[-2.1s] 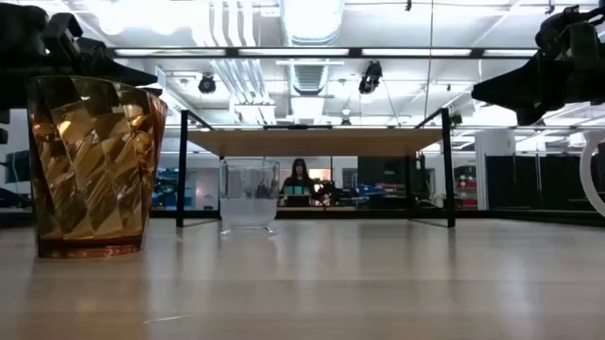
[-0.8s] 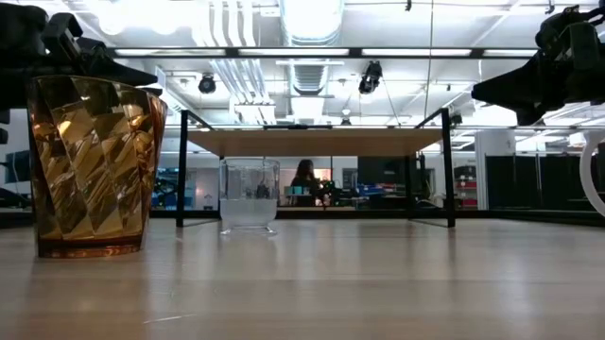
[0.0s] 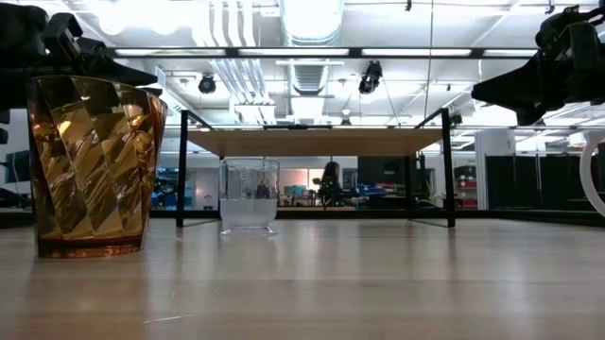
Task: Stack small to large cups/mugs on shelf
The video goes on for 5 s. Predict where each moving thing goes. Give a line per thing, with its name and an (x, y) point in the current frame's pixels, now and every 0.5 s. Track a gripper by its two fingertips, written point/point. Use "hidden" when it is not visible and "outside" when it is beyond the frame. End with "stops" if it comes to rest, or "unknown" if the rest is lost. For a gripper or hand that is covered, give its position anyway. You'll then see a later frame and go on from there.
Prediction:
robot's left gripper: (160, 98)/(156, 89) (160, 98)/(156, 89) (163, 91)/(160, 82) (147, 47)/(141, 37) (180, 2)/outside outside outside (228, 30)/(221, 17) (226, 86)/(218, 77) (242, 110)/(232, 104) (243, 153)/(234, 151)
robot's right gripper: (471, 91)/(470, 94) (471, 90)/(470, 94) (470, 89)/(469, 93) (444, 58)/(444, 64) (394, 15)/(395, 20) (371, 14)/(373, 17) (358, 38)/(360, 40) (360, 32)/(362, 35) stops

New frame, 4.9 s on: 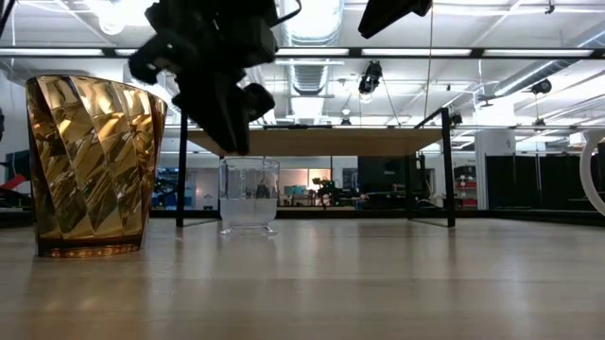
small clear mug: (250, 195) (250, 195) (252, 195) (261, 179) (286, 111) (286, 77) (266, 82) (245, 88) (239, 93) (241, 99) (244, 106)
robot's left gripper: (241, 149)/(231, 146) (242, 158)/(233, 156) (232, 164)/(224, 163) (235, 159)/(235, 159) (275, 75)/(275, 75) (273, 16)/(273, 16) (258, 59)/(258, 59) (252, 66)/(252, 66) (246, 74)/(246, 74) (254, 99)/(254, 99) (253, 89)/(253, 89)

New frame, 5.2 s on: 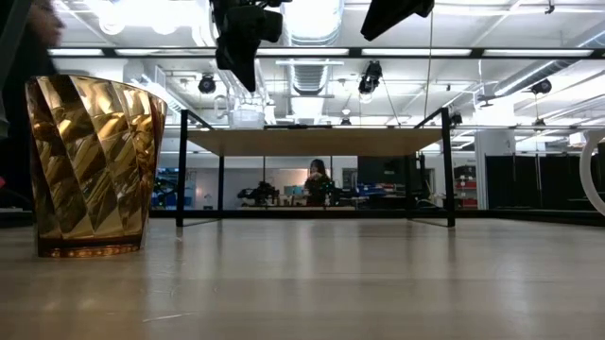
robot's left gripper: (253, 89)/(253, 89) (253, 89)/(253, 89) (256, 87)/(256, 86) (264, 87)/(265, 83) (269, 45)/(270, 38) (231, 2)/outside (206, 17)/(202, 3) (225, 8)/outside outside outside outside
robot's right gripper: (364, 36)/(366, 38) (365, 36)/(366, 39) (365, 36)/(367, 39) (367, 37)/(369, 40) (372, 36)/(374, 39) (405, 18)/(406, 23) (408, 20)/(410, 25) outside outside outside outside

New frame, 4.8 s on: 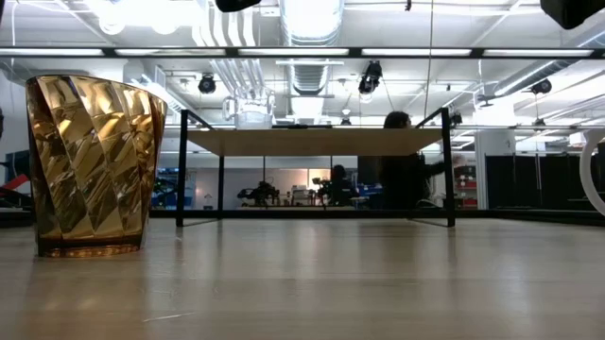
white mug: (598, 174) (594, 174) (590, 174) (588, 174) (588, 174) (588, 174) (586, 147) (552, 59) (479, 36) (398, 47) (346, 62)
robot's left gripper: outside outside outside outside outside outside outside outside outside outside (306, 4)/outside
robot's right gripper: outside outside outside outside outside outside outside outside (481, 4)/(481, 4) (396, 36)/(396, 36) (351, 64)/(351, 64)

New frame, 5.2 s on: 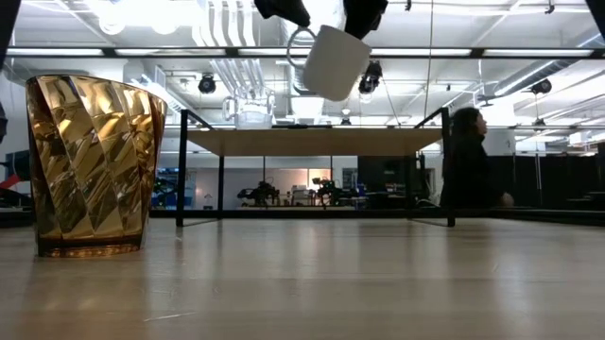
white mug: (334, 62) (344, 62) (342, 61) (340, 59) (342, 56) (344, 53) (336, 57) (326, 70) (338, 68) (344, 67) (349, 67)
robot's left gripper: (307, 24)/(307, 19) (305, 34)/(305, 30) (307, 32)/(307, 27) (313, 44)/(313, 40) (313, 43)/(314, 41) (313, 43)/(313, 41) (311, 44)/(312, 43) (312, 45)/(312, 43) (323, 42)/(324, 41) (339, 69)/(339, 68) (341, 56)/(342, 55)
robot's right gripper: (345, 52)/(345, 53) (353, 51)/(353, 51) (348, 50)/(348, 50) (349, 48)/(349, 48) (351, 48)/(351, 48) (352, 48)/(352, 48) (356, 42)/(356, 43) (359, 42)/(360, 46) (374, 43)/(375, 46) (393, 9)/(395, 13) (401, 25)/(402, 28)

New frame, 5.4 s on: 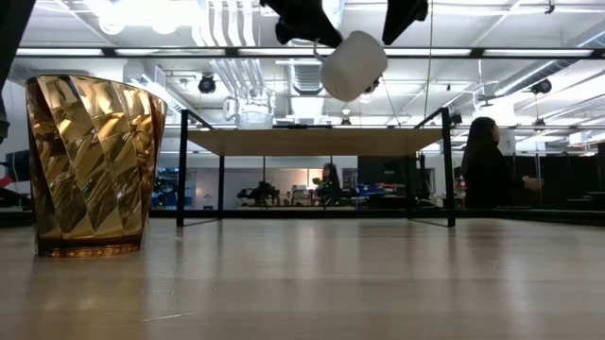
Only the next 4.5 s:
white mug: (354, 66) (352, 66) (349, 65) (343, 64) (339, 62) (340, 57) (340, 57) (359, 67) (379, 85) (389, 100)
robot's left gripper: (335, 40)/(336, 39) (334, 40)/(335, 39) (334, 39)/(334, 38) (330, 32)/(331, 31) (330, 27)/(331, 26) (326, 21)/(327, 19) (325, 21)/(326, 19) (323, 16)/(325, 10) outside outside
robot's right gripper: (386, 41)/(387, 44) (377, 37)/(378, 41) (367, 28)/(367, 33) (361, 33)/(362, 36) (362, 41)/(363, 44) (361, 41)/(362, 43) (361, 45)/(361, 45) (383, 57)/(383, 57) (393, 58)/(393, 58) (404, 80)/(404, 80)

